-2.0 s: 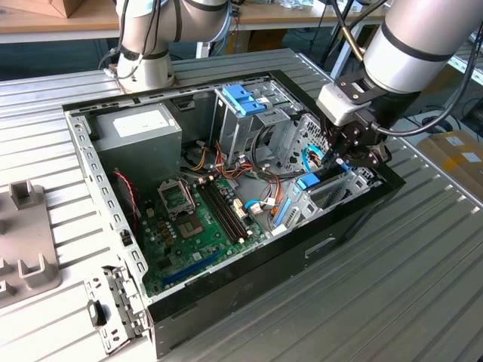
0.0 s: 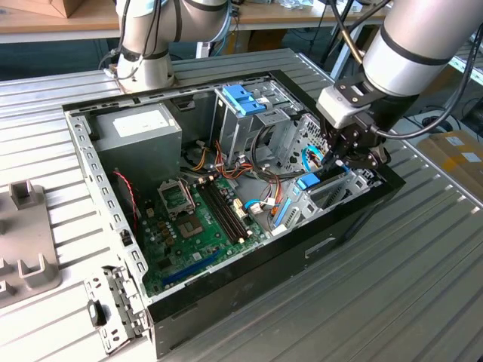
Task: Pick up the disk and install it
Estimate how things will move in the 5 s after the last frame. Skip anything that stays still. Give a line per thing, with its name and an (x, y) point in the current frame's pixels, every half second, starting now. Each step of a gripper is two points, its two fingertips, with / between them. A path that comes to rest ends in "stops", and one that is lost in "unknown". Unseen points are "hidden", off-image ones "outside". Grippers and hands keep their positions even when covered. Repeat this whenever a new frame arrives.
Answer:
gripper: (332, 161)/(335, 164) (332, 162)/(334, 165) (331, 163)/(333, 166) (330, 164)/(333, 167) (330, 165)/(332, 168) (329, 166)/(332, 169) (328, 164)/(333, 170) (331, 160)/(336, 166) (334, 155)/(339, 161) (342, 155)/(342, 155) (351, 152)/(351, 152)

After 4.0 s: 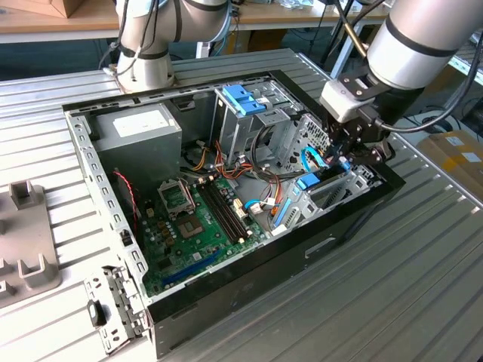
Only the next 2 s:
gripper: (334, 155)/(339, 161) (342, 155)/(342, 155) (351, 152)/(351, 152) (356, 150)/(356, 150) (356, 150)/(356, 150)

